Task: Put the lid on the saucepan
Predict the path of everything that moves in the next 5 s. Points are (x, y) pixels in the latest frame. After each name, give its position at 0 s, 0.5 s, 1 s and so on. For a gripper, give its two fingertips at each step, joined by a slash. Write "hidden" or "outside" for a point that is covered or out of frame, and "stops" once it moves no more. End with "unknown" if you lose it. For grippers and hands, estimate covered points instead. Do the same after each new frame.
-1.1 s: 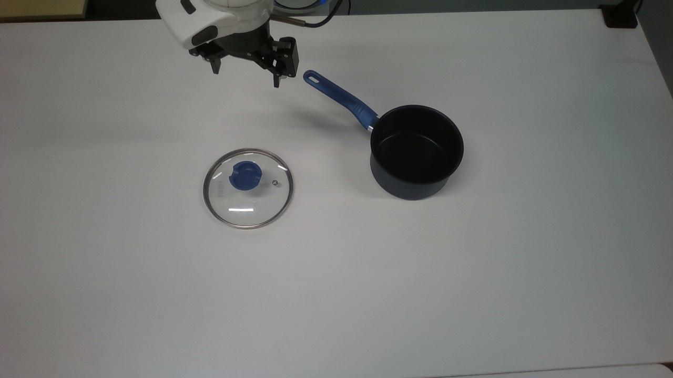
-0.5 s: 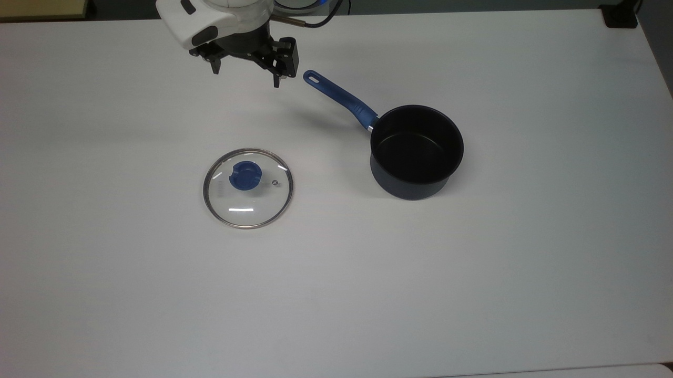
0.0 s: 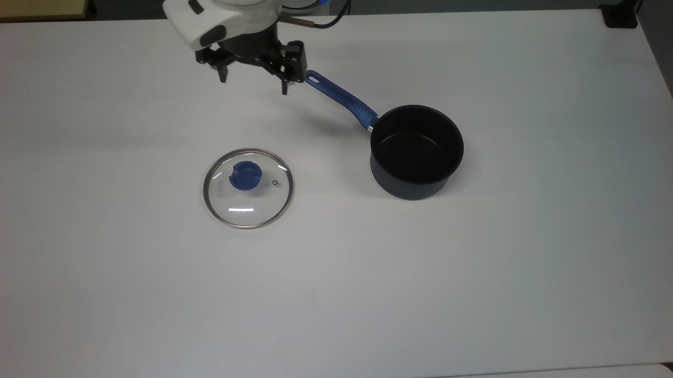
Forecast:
glass lid with blue knob: (248, 188) (248, 188) (248, 188) (248, 188) (247, 188) (246, 187) (246, 187) (274, 173) (326, 153) (398, 140) (416, 139)
gripper: (229, 78)/(284, 89) (297, 89)/(352, 91) (267, 102)/(321, 104) (221, 146)/(270, 151) (219, 164)/(263, 169) (223, 172)/(261, 180) (229, 175)/(258, 181) (216, 154)/(248, 161) (294, 137)/(328, 142) (388, 125)/(421, 128) (409, 124)/(441, 126)

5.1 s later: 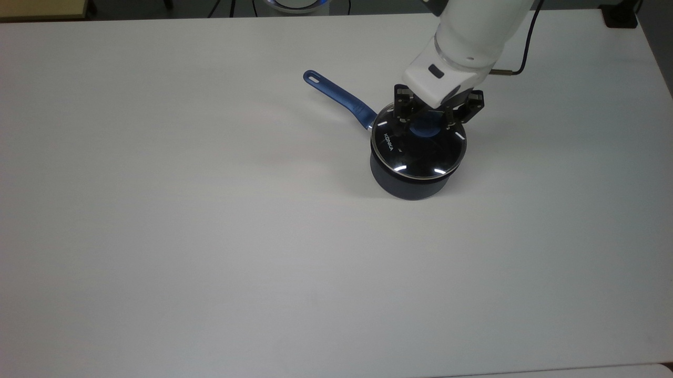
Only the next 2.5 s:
gripper: (409, 125)/(440, 127) (409, 128)/(439, 131) (399, 126)/(446, 131) (385, 115)/(435, 124) (307, 85)/(361, 93) (242, 68)/(298, 77)

